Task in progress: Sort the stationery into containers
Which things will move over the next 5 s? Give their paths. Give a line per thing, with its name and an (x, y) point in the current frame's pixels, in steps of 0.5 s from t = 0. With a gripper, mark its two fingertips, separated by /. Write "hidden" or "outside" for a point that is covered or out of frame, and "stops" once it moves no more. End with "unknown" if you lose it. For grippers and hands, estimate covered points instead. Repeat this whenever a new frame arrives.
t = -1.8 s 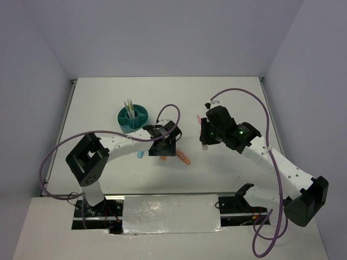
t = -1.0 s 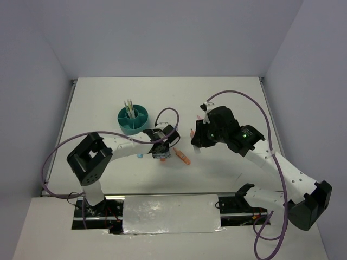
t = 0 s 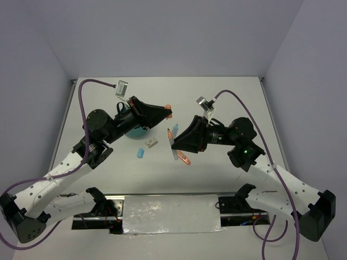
orange highlighter cap: (169, 112) (168, 112) (167, 113) (166, 113) (162, 109) (158, 104) (156, 100) (156, 100) (157, 101) (162, 107) (152, 108)
orange highlighter body: (173, 144) (172, 140) (172, 138) (171, 134) (168, 126) (166, 121) (164, 117) (164, 116) (165, 117) (167, 121) (155, 122)
robot's left gripper: (169, 109)/(171, 109) (168, 109)/(170, 110) (167, 109)/(168, 110) (167, 110)/(168, 111) (164, 108)/(164, 109) (161, 104)/(161, 105) (160, 100)/(160, 101) (161, 100)/(161, 101) (161, 102)/(162, 103) (164, 107)/(166, 107) (151, 107)/(155, 107)
robot's right gripper: (171, 145)/(171, 142) (170, 140)/(170, 138) (170, 137)/(170, 134) (170, 132)/(170, 130) (166, 125)/(166, 123) (164, 119)/(163, 117) (162, 115)/(162, 112) (163, 114)/(162, 112) (163, 114)/(162, 112) (162, 112)/(161, 107) (174, 111)/(179, 106)

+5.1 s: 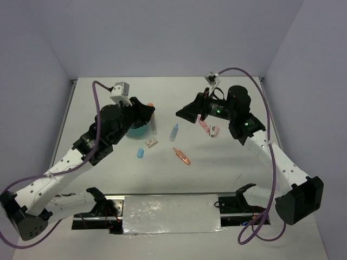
orange highlighter cap: (151, 108) hidden hidden hidden hidden hidden (136, 105) stops
orange highlighter body: (153, 122) (142, 115) (144, 102) hidden hidden (139, 111) stops
blue highlighter body: (174, 133) (174, 133) (174, 133) (174, 133) (174, 133) (174, 133) (174, 133) (174, 133) (175, 135) (177, 133) (183, 123)
robot's left gripper: (149, 107)/(153, 107) (139, 101)/(144, 101) (142, 85)/(147, 85) (139, 89)/(144, 89) (138, 96)/(142, 95) (132, 96)/(147, 94) (130, 77)/(148, 74) (115, 119)/(134, 115) (110, 131)/(129, 128) (112, 142)/(131, 140) (130, 149)/(145, 150)
robot's right gripper: (176, 113)/(183, 108) (187, 127)/(195, 121) (189, 136)/(198, 130) (188, 134)/(196, 127) (187, 134)/(195, 127) (185, 131)/(193, 125) (180, 141)/(192, 137) (169, 129)/(182, 129) (173, 133)/(181, 134) (173, 134)/(177, 135) (181, 121)/(185, 120)

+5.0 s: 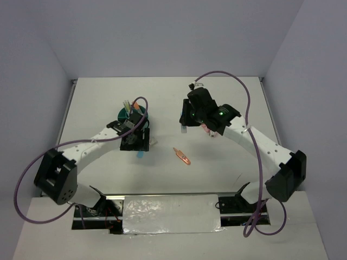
blue highlighter body: (183, 122) (192, 137) (193, 142) (192, 145) (191, 147) (190, 147) (189, 147) (191, 144) (192, 140) (194, 136) (197, 136)
blue highlighter cap: (140, 153) (140, 153) (140, 153) (140, 153) (140, 153) (140, 153) (148, 156) hidden hidden (165, 163) (165, 163)
robot's left gripper: (130, 149)/(145, 150) (130, 153)/(145, 148) (133, 153)/(144, 143) (136, 158)/(144, 147) (136, 160)/(143, 149) (135, 159)/(141, 149) (143, 156)/(151, 152) (153, 158)/(161, 161) (156, 158)/(166, 165) (157, 150)/(171, 160) (160, 155)/(175, 157)
robot's right gripper: (181, 121)/(185, 121) (192, 139)/(196, 139) (189, 142)/(193, 141) (189, 145)/(193, 143) (188, 147)/(191, 146) (187, 148)/(190, 146) (186, 147)/(189, 146) (188, 139)/(192, 138) (191, 136)/(195, 135) (192, 136)/(195, 135) (194, 136)/(198, 135)

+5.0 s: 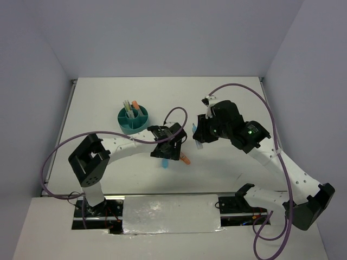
blue highlighter body: (197, 136) (198, 136) (197, 137) (197, 137) (189, 139) (179, 141) (176, 139) (176, 136) (175, 133) (175, 127) (176, 122)
blue highlighter cap: (165, 163) (163, 163) (163, 163) (164, 164) (163, 145) (169, 118) (171, 113) (171, 114) (171, 116) (170, 111) (168, 107)
robot's left gripper: (159, 156)/(174, 158) (155, 163)/(167, 165) (158, 160)/(170, 162) (162, 160)/(168, 161) (161, 153)/(166, 153) (169, 108)/(171, 107) (172, 106)/(173, 107) (172, 109)/(172, 110) (172, 111)/(172, 111) (172, 108)/(172, 108) (168, 106)/(168, 106)
robot's right gripper: (195, 136)/(199, 135) (196, 136)/(200, 135) (194, 137)/(198, 136) (194, 137)/(198, 136) (189, 137)/(192, 136) (176, 140)/(176, 139) (174, 139)/(173, 138) (175, 136)/(175, 135) (174, 132)/(173, 130) (172, 124)/(172, 123) (174, 119)/(173, 118)

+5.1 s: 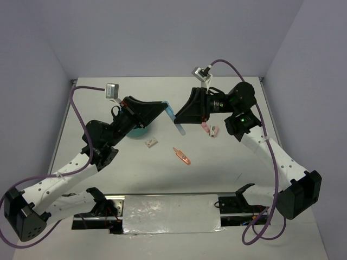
blue highlighter body: (176, 121) (176, 118) (175, 118) (167, 117) (149, 108) (144, 107) (140, 107) (141, 108) stops
blue highlighter cap: (168, 107) (167, 103) (166, 104) (166, 106) hidden hidden hidden hidden (138, 103) stops
robot's left gripper: (169, 105)/(168, 105) (170, 101)/(170, 102) (173, 106)/(174, 106) (161, 98)/(165, 98) (142, 93)/(148, 92) (132, 88)/(137, 87) (135, 92)/(140, 91) (129, 95)/(143, 91) (123, 88)/(140, 83) (127, 112)/(144, 109) (135, 116)/(149, 111)
robot's right gripper: (174, 118)/(173, 117) (173, 114)/(172, 113) (173, 110)/(171, 107) (188, 107)/(193, 106) (203, 113)/(212, 112) (203, 119)/(212, 118) (203, 120)/(212, 119) (197, 122)/(206, 121) (177, 151)/(188, 146) (179, 158)/(188, 154) (178, 156)/(181, 154)

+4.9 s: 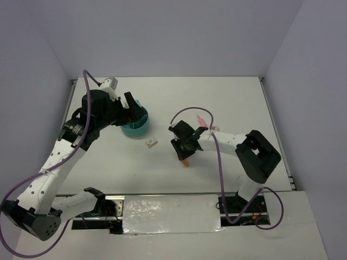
orange correction tape pen: (182, 158) (173, 145) (164, 133) (161, 133) (158, 134) (154, 125) (149, 114) (150, 116) (151, 118) (150, 118) (154, 123)
robot's left gripper: (129, 115)/(145, 112) (148, 120)/(158, 114) (156, 119)/(162, 116) (160, 117)/(162, 116) (159, 117)/(159, 117) (148, 98)/(148, 98) (150, 103)/(150, 103) (152, 106)/(152, 106) (150, 108)/(153, 105) (137, 93)/(148, 90) (153, 107)/(154, 107)
robot's right gripper: (180, 158)/(184, 156) (166, 134)/(170, 132) (161, 133)/(165, 131) (158, 132)/(162, 130) (157, 134)/(161, 132) (154, 147)/(168, 139) (156, 122)/(162, 124) (148, 120)/(151, 122) (148, 122)/(149, 123) (150, 125)/(151, 125) (153, 128)/(153, 128)

